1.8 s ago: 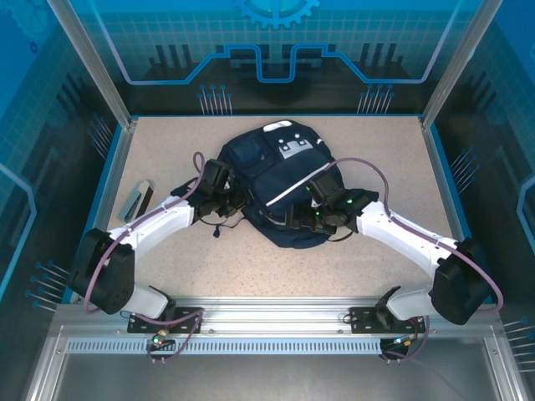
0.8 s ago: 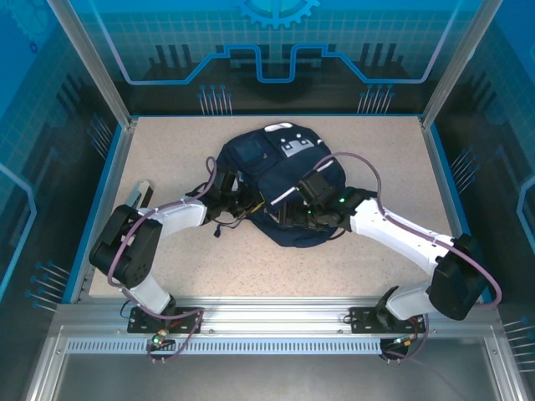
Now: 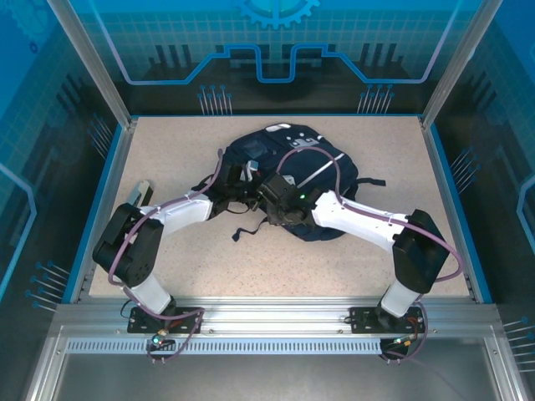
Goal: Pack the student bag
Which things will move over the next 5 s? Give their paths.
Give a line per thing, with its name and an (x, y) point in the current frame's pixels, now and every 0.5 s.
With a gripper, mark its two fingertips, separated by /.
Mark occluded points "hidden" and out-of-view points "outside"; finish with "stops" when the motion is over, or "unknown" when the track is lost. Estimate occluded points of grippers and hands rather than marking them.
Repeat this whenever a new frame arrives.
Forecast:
navy blue backpack: (292, 179) (295, 176) (299, 174) (303, 173) (307, 172) (307, 173) (304, 173) (296, 176) (270, 181) (263, 181) (262, 181)
robot's left gripper: (281, 192)/(281, 192) (285, 190)/(285, 189) (292, 187)/(292, 186) (298, 186)/(298, 185) (292, 191)/(295, 187) (280, 200)/(287, 189) (283, 190)/(284, 189) (266, 186)/(267, 185) (214, 185)/(222, 173) (220, 213)/(224, 200) (233, 207)/(236, 197)
robot's right gripper: (275, 214)/(285, 213) (286, 205)/(296, 204) (295, 197)/(304, 197) (315, 193)/(315, 193) (324, 204)/(324, 204) (312, 205)/(312, 205) (319, 209)/(319, 209) (336, 207)/(336, 207) (267, 216)/(267, 216) (246, 214)/(246, 214) (246, 214)/(246, 214)

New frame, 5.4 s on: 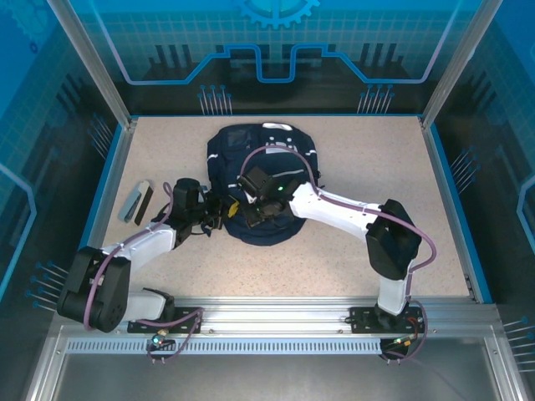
robot's left gripper: (237, 205)/(237, 203) (230, 207)/(231, 206) (217, 199)/(221, 193) (222, 209)/(228, 195) (244, 211)/(247, 205) (243, 209)/(244, 208) (240, 209)/(240, 208) (235, 211)/(240, 203) (227, 206)/(236, 195) (227, 208)/(236, 197) (233, 212)/(240, 204)
robot's right gripper: (251, 215)/(251, 215) (304, 207)/(304, 207) (271, 220)/(271, 220) (254, 221)/(254, 221) (260, 221)/(260, 221) (296, 207)/(296, 207) (308, 184)/(308, 184) (296, 194)/(308, 190) (280, 203)/(289, 202) (279, 203)/(282, 203) (276, 199)/(279, 200)

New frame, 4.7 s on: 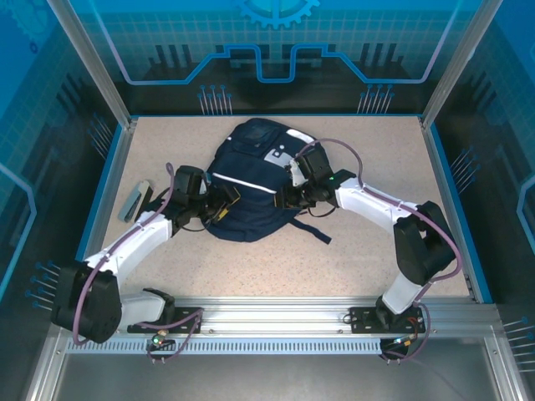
robot's left gripper: (228, 208)/(238, 197) (237, 214)/(244, 207) (240, 215)/(246, 208) (243, 215)/(248, 210) (244, 214)/(250, 208) (253, 211)/(263, 207) (263, 211)/(272, 209) (264, 208)/(271, 207) (266, 207)/(267, 207) (271, 207)/(271, 207) (256, 208)/(256, 208)
robot's right gripper: (277, 202)/(283, 203) (276, 196)/(278, 197) (275, 194)/(276, 194) (273, 204)/(273, 204) (266, 212)/(278, 211) (295, 199)/(311, 204) (298, 203)/(314, 210) (298, 205)/(313, 212) (289, 208)/(304, 215) (277, 199)/(285, 205) (290, 200)/(290, 200)

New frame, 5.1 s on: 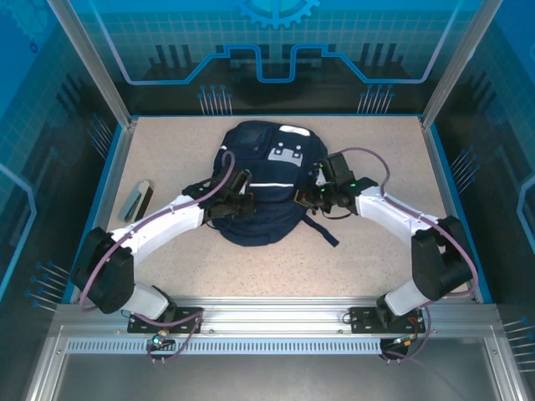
navy blue backpack: (268, 181) (276, 185) (283, 189) stops
light blue and white stapler: (135, 201) (135, 201) (135, 201) (135, 201) (135, 201) (135, 201) (135, 201) (135, 201) (139, 204) (144, 206) (151, 217)
robot's left gripper: (250, 207)/(250, 207) (251, 210)/(251, 210) (272, 214)/(273, 215) (272, 215)/(272, 215) (270, 214)/(271, 214) (256, 209)/(257, 210) (210, 195)/(235, 189) (146, 191)/(171, 174) (125, 185)/(150, 172) (133, 197)/(156, 185) (146, 203)/(169, 193)
robot's right gripper: (298, 199)/(298, 199) (320, 196)/(331, 203) (318, 196)/(329, 207) (313, 193)/(320, 202) (313, 187)/(318, 193) (318, 192)/(318, 192) (307, 188)/(323, 200) (307, 192)/(331, 205) (309, 192)/(333, 207) (304, 190)/(330, 205) (304, 190)/(329, 204)

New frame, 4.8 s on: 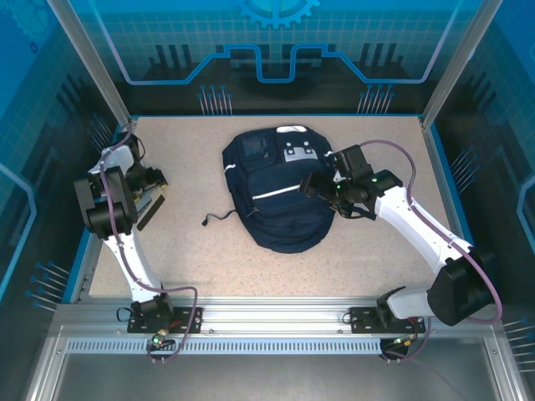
light blue and white stapler: (146, 208) (157, 231) (163, 242) (163, 242) (163, 242) (163, 240) (163, 239) (170, 233) (193, 219) (233, 202) (244, 199)
robot's left gripper: (142, 199)/(162, 189) (156, 219)/(180, 208) (160, 232)/(185, 214) (159, 257)/(175, 230) (159, 255)/(165, 227) (159, 250)/(163, 231) (160, 249)/(164, 227) (161, 246)/(166, 231) (193, 218)/(202, 205) (234, 198)/(244, 188) (239, 199)/(249, 190)
robot's right gripper: (304, 190)/(330, 205) (304, 191)/(329, 205) (303, 191)/(328, 205) (301, 192)/(326, 206) (298, 194)/(323, 207) (298, 195)/(323, 207) (298, 195)/(323, 207) (299, 195)/(324, 207) (277, 199)/(302, 206) (245, 212)/(262, 214) (247, 210)/(261, 213)

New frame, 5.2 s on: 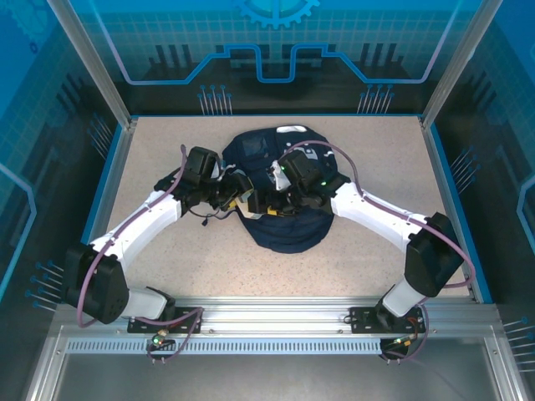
light blue and white stapler: (245, 199) (247, 196) (251, 197) (311, 170) (344, 178) (349, 182) (347, 185) (345, 186) (344, 187) (336, 192) (320, 190)
robot's left gripper: (241, 199)/(251, 189) (244, 197)/(254, 187) (242, 198)/(258, 182) (248, 191)/(272, 185) (282, 194)/(303, 209) (276, 186)/(294, 202) (280, 184)/(289, 193) (283, 186)/(290, 197) (284, 191)/(288, 197) (291, 171)/(292, 172) (296, 169)/(297, 170)
robot's right gripper: (250, 209)/(268, 211) (247, 206)/(259, 209) (253, 206)/(260, 208) (308, 185)/(316, 188) (344, 192)/(352, 196) (343, 194)/(351, 199) (340, 199)/(347, 203) (340, 200)/(347, 204) (340, 199)/(347, 204) (331, 206)/(337, 211) (313, 192)/(318, 198)

